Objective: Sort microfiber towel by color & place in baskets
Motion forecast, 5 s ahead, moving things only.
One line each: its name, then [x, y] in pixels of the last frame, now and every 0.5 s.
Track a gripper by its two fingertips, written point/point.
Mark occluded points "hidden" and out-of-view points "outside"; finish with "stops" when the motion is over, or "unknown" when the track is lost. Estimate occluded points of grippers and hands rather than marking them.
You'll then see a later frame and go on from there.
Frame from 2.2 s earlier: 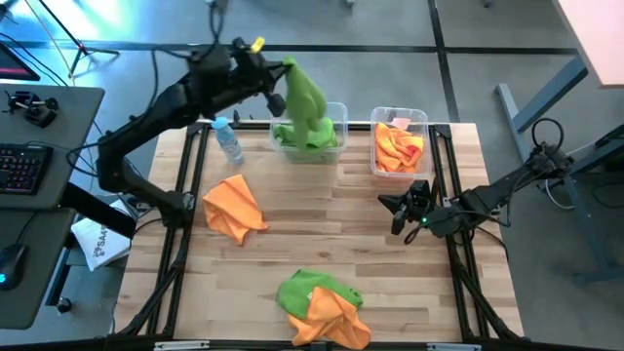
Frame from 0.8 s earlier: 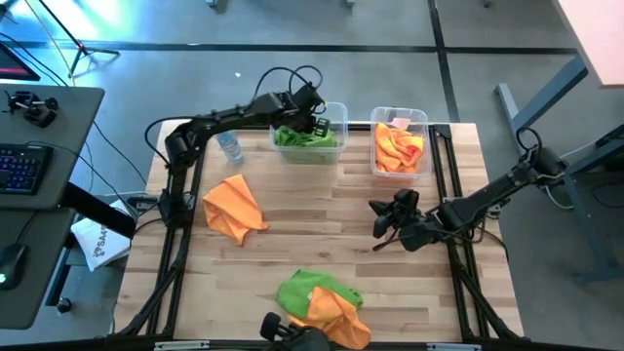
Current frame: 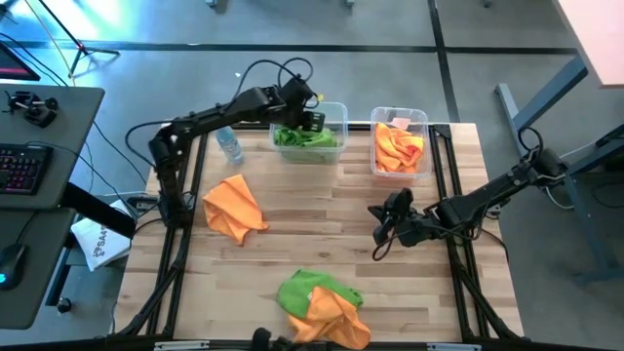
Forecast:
robot's left gripper: [304, 123]/[311, 125] [291, 144]/[294, 147] [277, 183]/[277, 183] [252, 204]/[252, 204] [248, 214]/[248, 214] stops
robot's right gripper: [368, 208]/[368, 208] [365, 213]/[365, 213] [349, 206]/[349, 206] [347, 243]/[347, 243] [357, 296]/[357, 296] [361, 329]/[361, 328] [357, 336]/[366, 330] [359, 339]/[368, 333] [364, 334]/[371, 329] [358, 330]/[365, 324] [359, 326]/[360, 325]

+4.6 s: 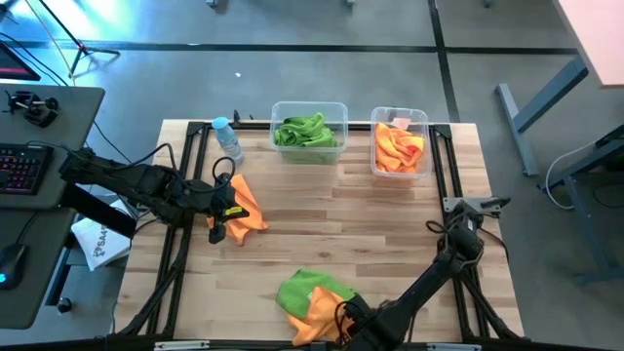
orange microfiber towel: [330, 320] [324, 317] [324, 285] [325, 246] [333, 205] [370, 149] [393, 132] [399, 140] [399, 143] stops
green microfiber towel: [317, 294] [314, 293] [316, 287] [318, 280] [320, 275] stops
robot's left gripper: [249, 215]/[249, 215] [249, 215]/[249, 215] [249, 215]/[249, 215] [251, 215]/[251, 215] [251, 215]/[251, 215] [251, 214]/[251, 214] [255, 195]/[255, 195] [257, 188]/[257, 188] [258, 181]/[258, 181] stops
robot's right gripper: [357, 331]/[365, 325] [357, 322]/[357, 322] [339, 277]/[339, 277] [328, 227]/[328, 227] [345, 179]/[345, 179] [388, 116]/[388, 116] [425, 79]/[425, 79] [395, 128]/[395, 128] [402, 138]/[402, 138] [396, 151]/[396, 151] [397, 161]/[397, 161]

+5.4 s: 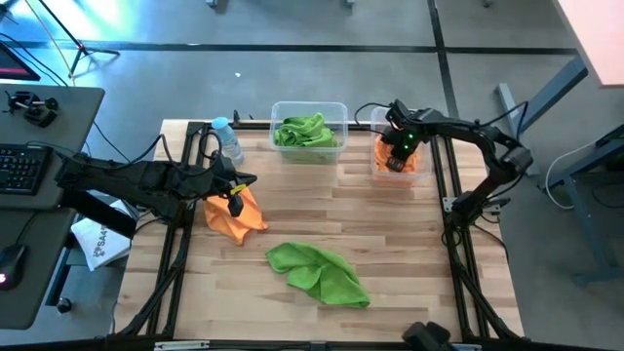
green microfiber towel: [320, 275] [320, 275] [320, 275] [320, 275] [320, 275] [320, 275] [319, 273] [305, 246] [275, 187] [291, 137] [309, 121]
robot's left gripper: [257, 177]/[257, 177] [256, 178]/[256, 178] [256, 181]/[256, 181] [258, 188]/[259, 191] [281, 207]/[281, 216] [295, 235]/[293, 243] [293, 245]/[292, 250] [281, 224]/[281, 224] [259, 157]/[259, 157] [286, 91]/[286, 91] [306, 69]/[306, 69]
robot's right gripper: [395, 162]/[396, 161] [400, 143]/[404, 138] [403, 143]/[403, 142] [381, 177]/[381, 177] [366, 216]/[366, 216] [363, 218]/[363, 218] [363, 217]/[363, 217] [364, 216]/[364, 216] [364, 214]/[364, 214] [357, 224]/[357, 224] [360, 226]/[360, 226]

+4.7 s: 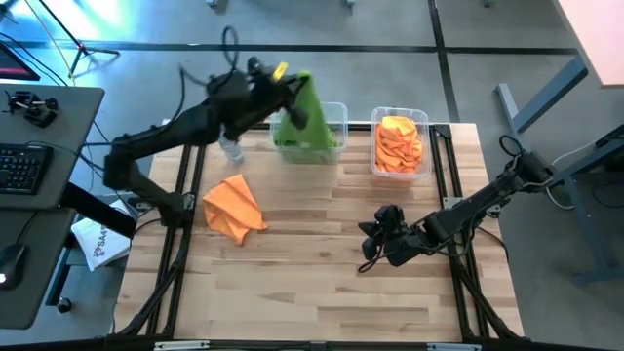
green microfiber towel: [305, 116] [312, 125] [309, 132] [309, 134] [309, 134] [309, 132] stops
robot's left gripper: [306, 75]/[306, 75] [303, 87]/[303, 87] [310, 132]/[310, 132] [309, 139]/[309, 139] [306, 141]/[310, 141] [310, 137]/[316, 137] [308, 121]/[314, 123] [285, 161]/[290, 167] [253, 198]/[257, 204] [252, 207]/[252, 214] [258, 206]/[254, 212]
robot's right gripper: [359, 225]/[359, 225] [363, 222]/[363, 222] [377, 215]/[377, 215] [380, 216]/[380, 216] [380, 221]/[380, 221] [381, 222]/[381, 222] [379, 217]/[379, 217] [368, 213]/[368, 213] [355, 209]/[355, 209] [348, 210]/[348, 210] [343, 213]/[343, 213]

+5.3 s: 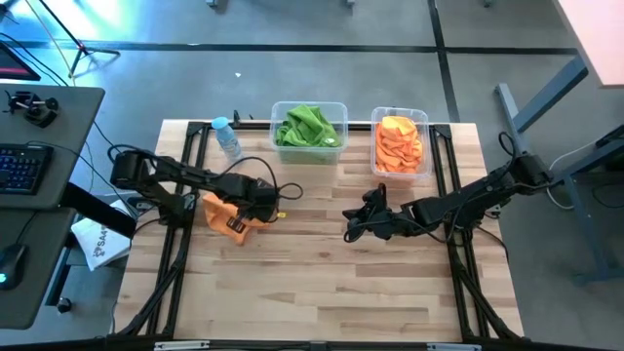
orange microfiber towel: [233, 213] [260, 210] [286, 208] [289, 209] [290, 214] [290, 217] [304, 205] [357, 152] [398, 120] [413, 125] [404, 142]
robot's left gripper: [255, 209]/[254, 211] [265, 198]/[265, 198] [271, 180]/[271, 180] [276, 190]/[276, 190] [275, 202]/[275, 202] [276, 198]/[276, 200] [274, 193]/[274, 200] [270, 187]/[271, 194] [269, 180]/[271, 186] [268, 173]/[271, 179] [271, 175]/[274, 181]
robot's right gripper: [343, 213]/[343, 213] [339, 212]/[339, 212] [310, 210]/[313, 204] [280, 203]/[285, 196] [270, 206]/[275, 198] [272, 207]/[272, 207] [295, 197]/[295, 197] [361, 127]/[361, 127] [431, 80]/[431, 80] [433, 90]/[433, 90] [406, 104]/[406, 104]

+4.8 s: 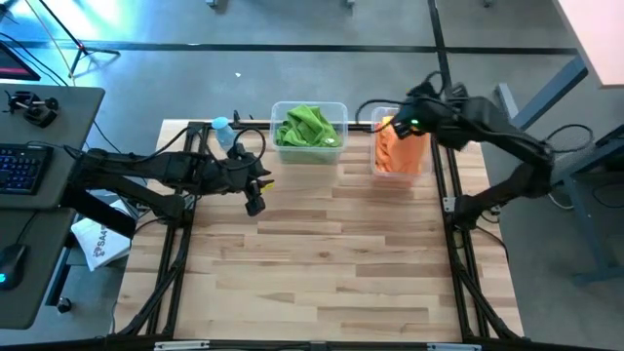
robot's right gripper: [419, 101]/[419, 101] [402, 115]/[402, 115] [424, 139]/[424, 139] [404, 127]/[404, 127] [403, 142]/[403, 142] [399, 151]/[399, 151] [394, 159]/[394, 159] [398, 159]/[401, 154] [410, 150]/[415, 145] [412, 141]/[418, 138] [389, 154]/[389, 154]

